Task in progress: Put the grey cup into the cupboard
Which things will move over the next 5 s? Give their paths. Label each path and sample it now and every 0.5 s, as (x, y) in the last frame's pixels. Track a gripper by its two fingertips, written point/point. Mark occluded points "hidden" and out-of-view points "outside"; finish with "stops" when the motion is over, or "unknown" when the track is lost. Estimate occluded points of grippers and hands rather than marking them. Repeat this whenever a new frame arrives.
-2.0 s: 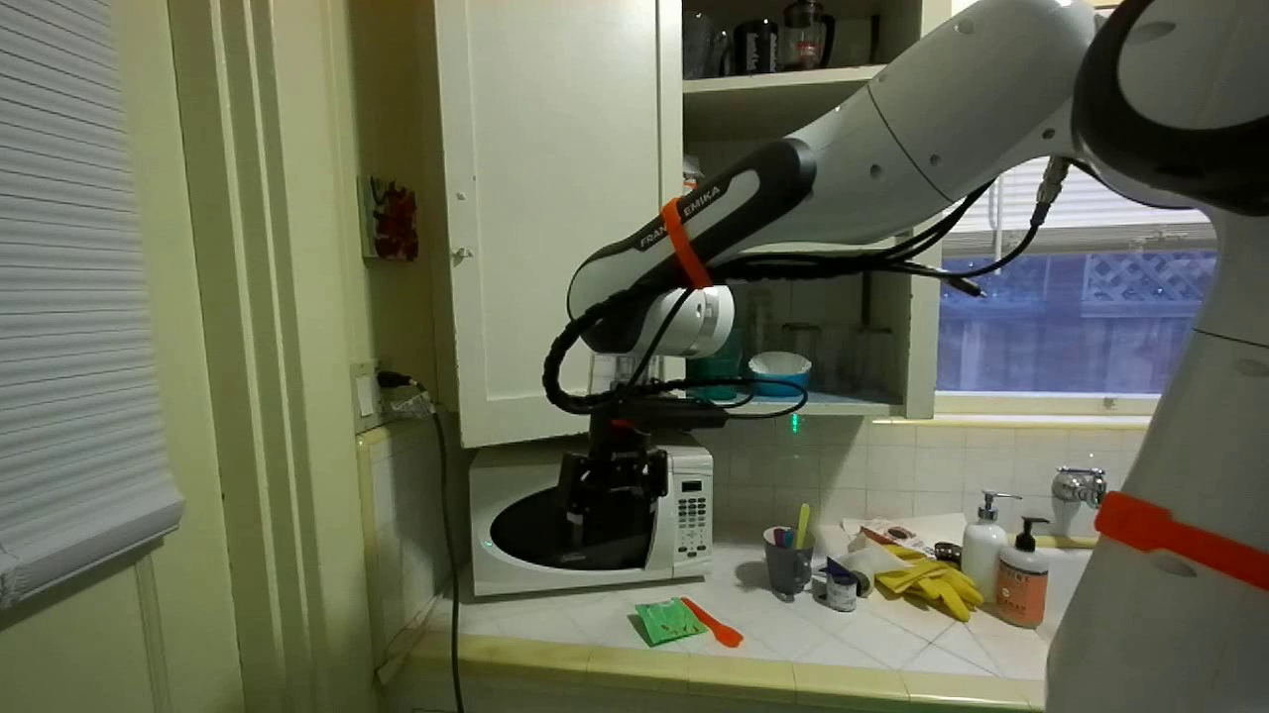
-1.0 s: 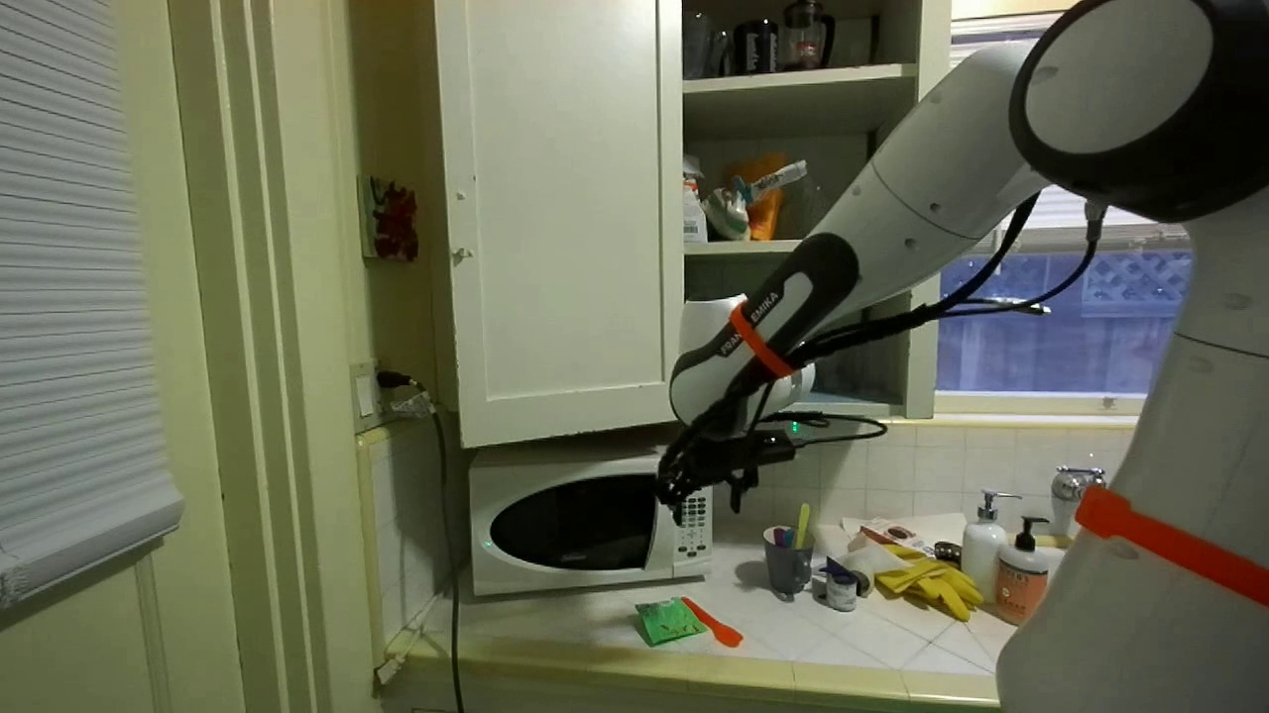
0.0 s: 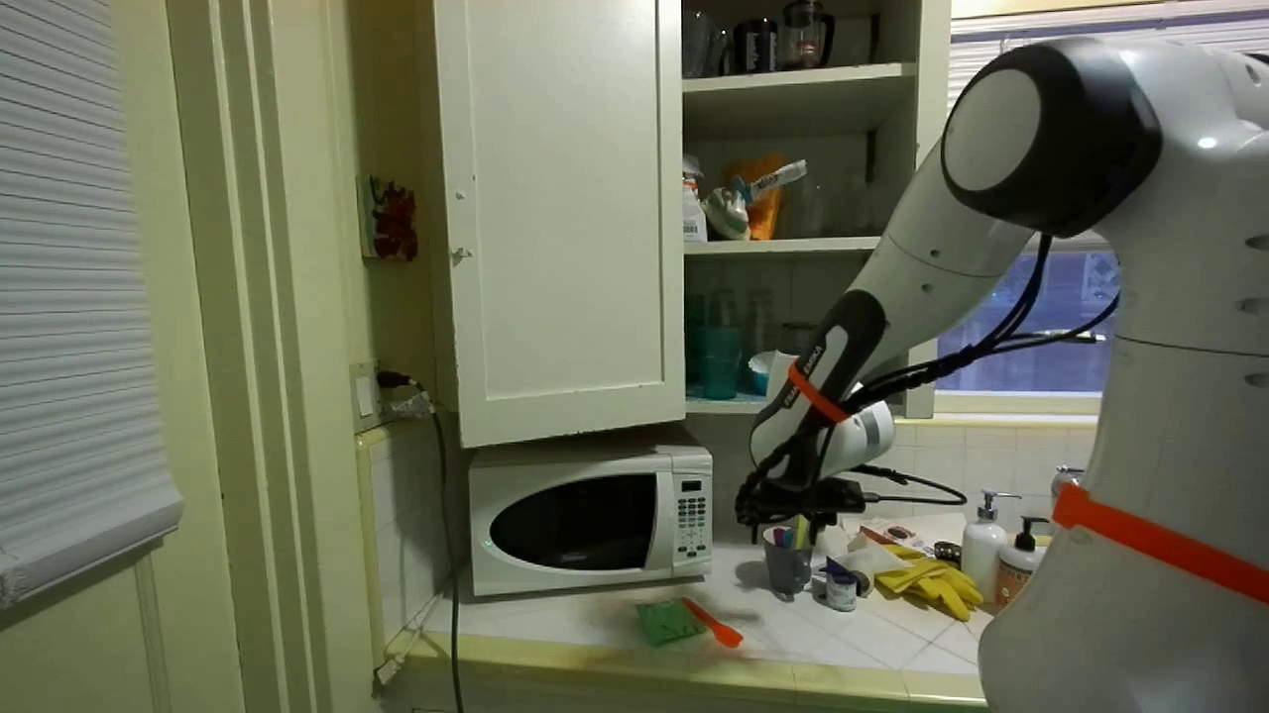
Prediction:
gripper: (808, 541)/(754, 541) (858, 564)/(805, 567) (838, 553)/(788, 552) (834, 552)/(785, 551) (808, 559)/(760, 559) (830, 558)/(783, 558) (833, 552)/(787, 551) (827, 561)/(780, 562) (843, 568)/(795, 570) stops

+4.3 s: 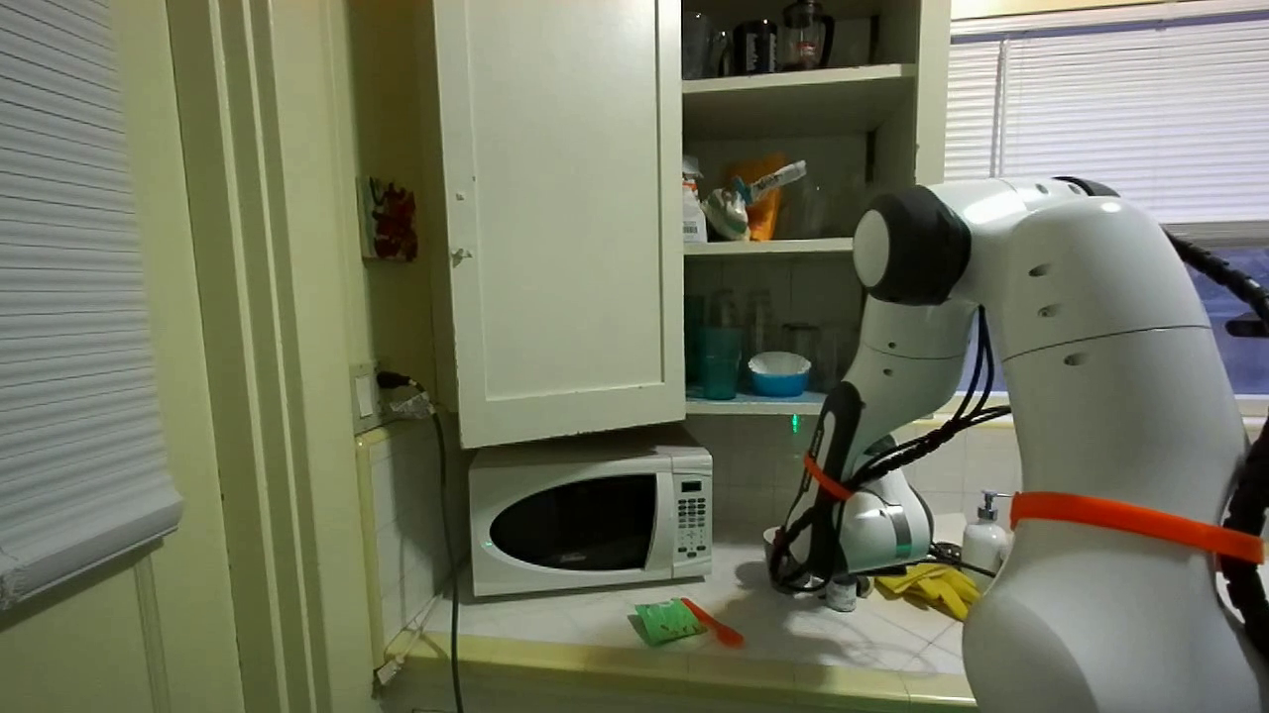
grey cup: (787, 560) (787, 560) (787, 560) (788, 560) (792, 559) (791, 546) (781, 537) (766, 537) (765, 539) (782, 531) (769, 527)
gripper: (834, 563)/(787, 564) (835, 569)/(787, 568) (832, 567)/(785, 566) (818, 567)/(794, 568) (807, 564)/(798, 565) (806, 553)/(797, 554) (798, 540)/(789, 541) (775, 543)/(765, 544) (787, 538)/(778, 539) (808, 531)/(799, 532) (797, 526)/(787, 528)

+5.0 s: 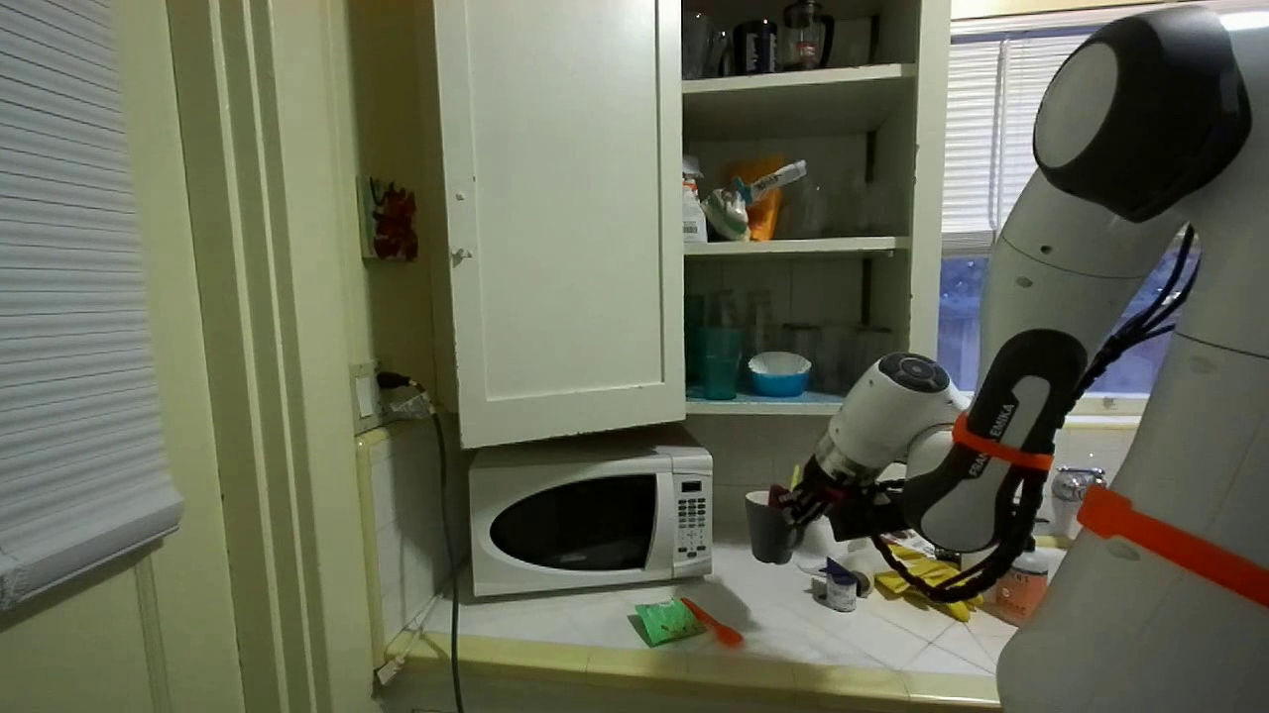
grey cup: (769, 527) (772, 489) (774, 453) (763, 437) (753, 434) (753, 414) (754, 385) (756, 369) (750, 368) stops
gripper: (797, 526)/(787, 528) (793, 510)/(785, 514) (805, 452)/(796, 456) (798, 438)/(789, 440) (777, 437)/(768, 437) (777, 416)/(767, 417) (782, 394)/(774, 395) (787, 362)/(778, 363) (777, 364)/(768, 365) (772, 368)/(763, 370) (764, 361)/(756, 363)

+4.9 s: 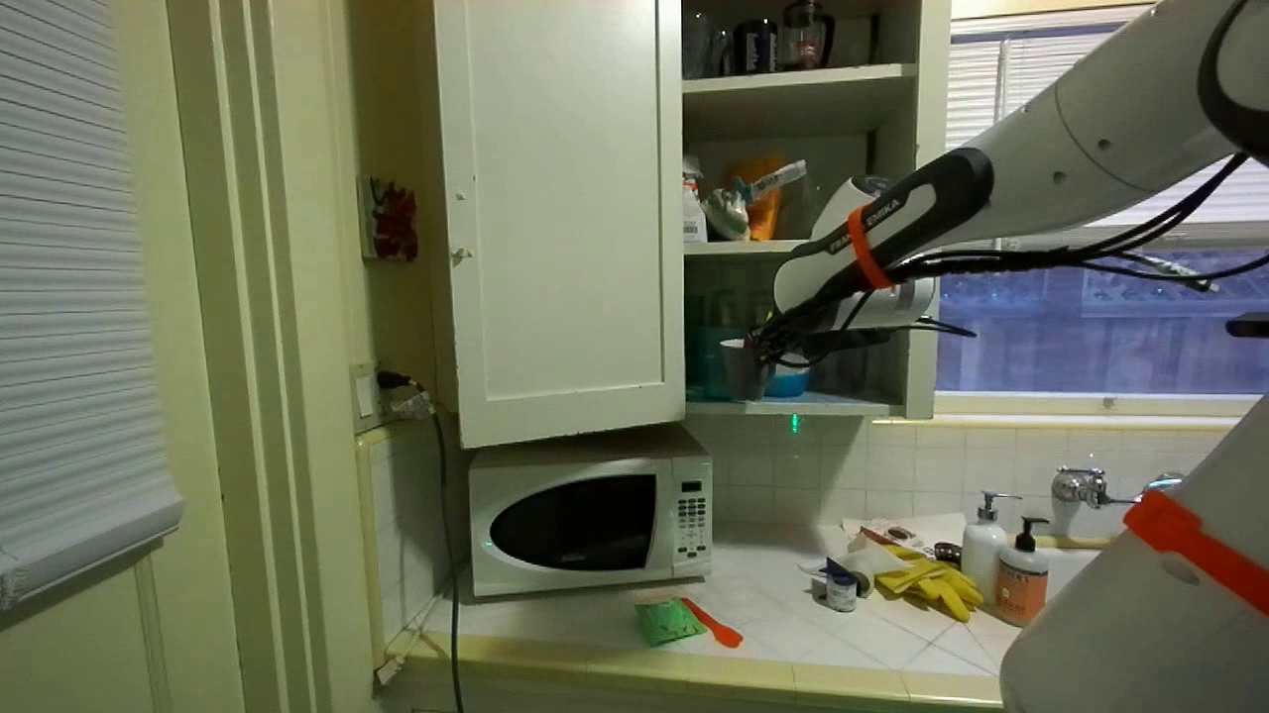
grey cup: (744, 368) (732, 371) (721, 373) (719, 374) (724, 372) (718, 371) stops
gripper: (769, 363)/(761, 365) (754, 359)/(746, 361) (746, 366)/(737, 368) (742, 371)/(734, 373) (746, 369)/(737, 371) (739, 367)/(731, 369) (734, 365)/(726, 366) (733, 364)/(723, 365) (743, 349)/(710, 355) (744, 339)/(702, 346) (773, 346)/(730, 358)

